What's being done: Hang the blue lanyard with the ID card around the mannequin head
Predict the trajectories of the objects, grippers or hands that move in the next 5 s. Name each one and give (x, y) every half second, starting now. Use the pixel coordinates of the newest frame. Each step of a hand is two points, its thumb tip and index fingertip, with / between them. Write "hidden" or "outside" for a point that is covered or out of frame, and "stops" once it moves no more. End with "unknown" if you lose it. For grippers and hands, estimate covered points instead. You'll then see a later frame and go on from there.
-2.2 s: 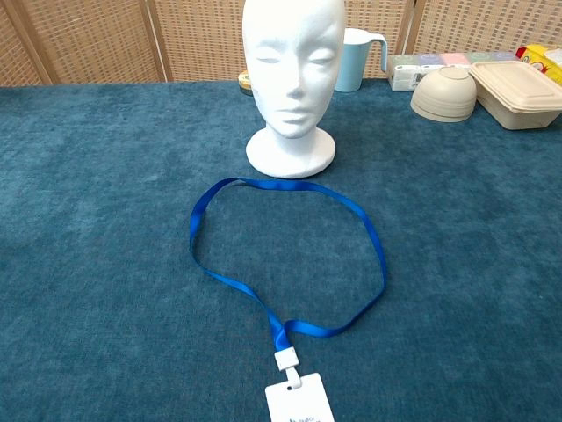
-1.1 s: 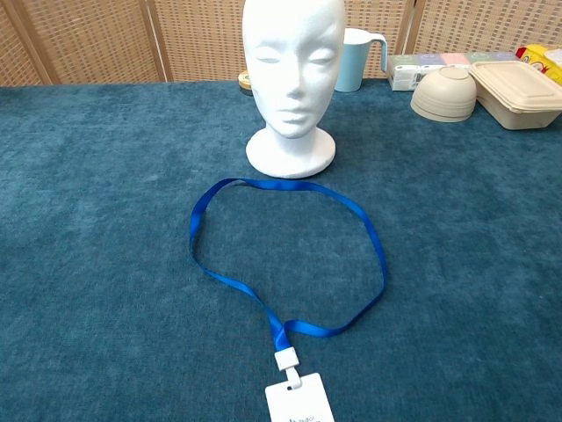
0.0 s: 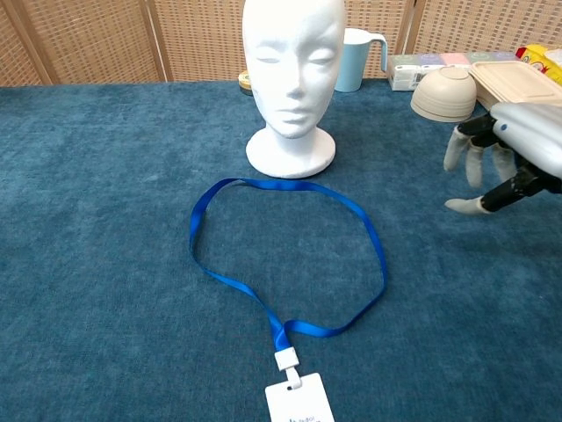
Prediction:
right robot hand: (447, 204)/(448, 168) (408, 219)/(409, 184) (373, 231)/(374, 198) (360, 232)/(362, 201) (359, 229)/(364, 203) (360, 233)/(367, 208) (367, 226)/(372, 203) (369, 216)/(374, 198) (369, 213)/(374, 200) (371, 211)/(375, 202) (374, 208)/(378, 203)

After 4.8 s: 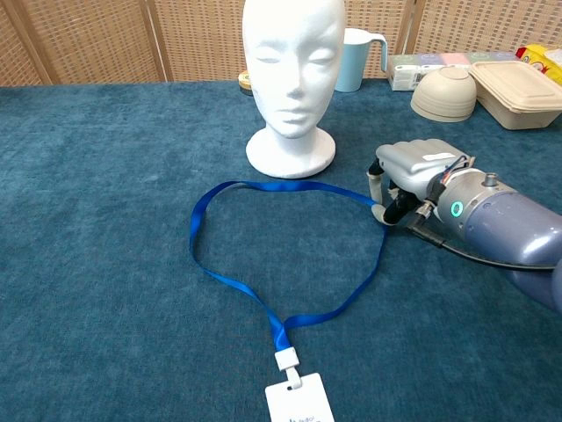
left robot hand: outside outside outside outside outside outside (61, 171)/(41, 145) (147, 203)/(128, 178) (185, 214)/(164, 192) (199, 212)/(176, 193) (210, 210)/(187, 195)
right robot hand: (374, 207)/(378, 202) (375, 208)/(378, 204) (372, 207)/(377, 205) (371, 207)/(376, 204) (373, 200)/(378, 196) (371, 203)/(376, 200) (370, 206)/(375, 203) (372, 213)/(377, 211) (376, 216)/(380, 213) (379, 217)/(383, 214) (380, 218)/(384, 215)

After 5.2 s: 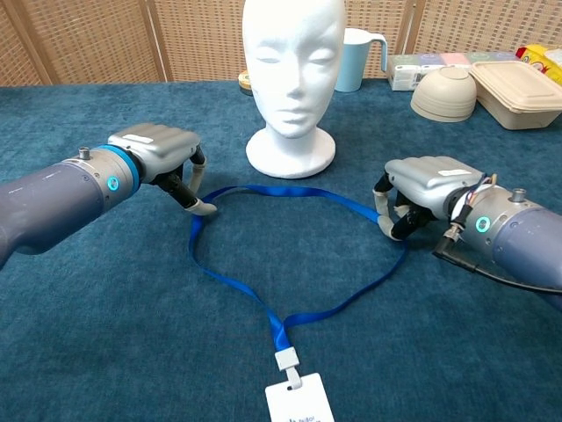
blue lanyard with ID card: (297, 303) (298, 304) (298, 305) (298, 306) (298, 305) (295, 297) (289, 281) (281, 258) (274, 217) (268, 167) (262, 114)
left robot hand: (214, 209)/(191, 196) (217, 208)/(194, 197) (215, 206)/(194, 198) (209, 201)/(193, 198) (204, 194)/(191, 191) (194, 178)/(181, 177) (182, 147)/(166, 148) (181, 105)/(163, 106) (187, 35)/(169, 37) outside outside
right robot hand: (380, 218)/(385, 215) (383, 219)/(387, 216) (384, 220)/(388, 217) (385, 219)/(389, 216) (386, 218)/(390, 215) (384, 202)/(387, 198) (383, 178)/(386, 174) (368, 132)/(371, 126) (350, 66)/(353, 59) outside outside

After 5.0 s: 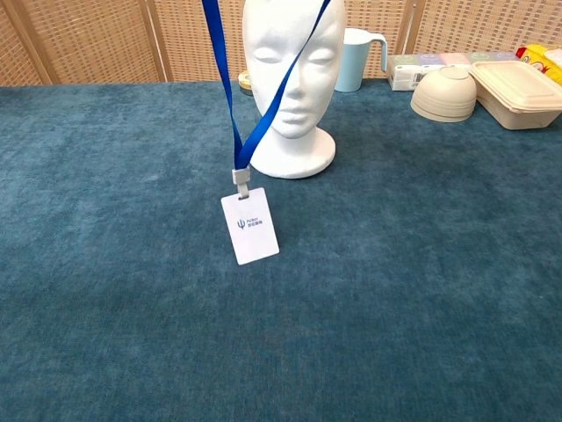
blue lanyard with ID card: (262, 114) (270, 84) (283, 81) (296, 84) (291, 89) (291, 93) (287, 116) (283, 156) (286, 168) stops
left robot hand: outside outside outside outside outside outside outside outside (202, 4)/(195, 0) outside (53, 3)/(37, 7)

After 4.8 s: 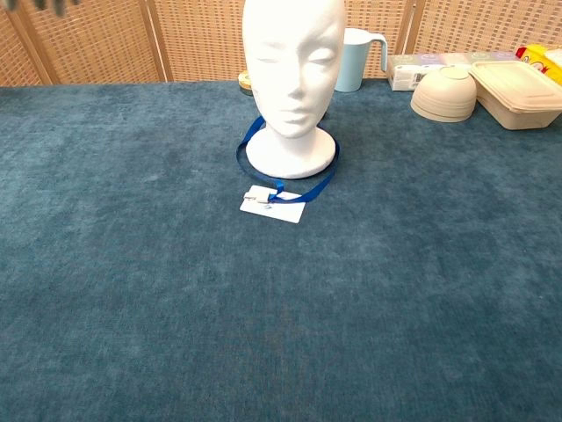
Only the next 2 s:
left robot hand: (75, 0)/(59, 12) (19, 7)/(4, 0) outside outside outside

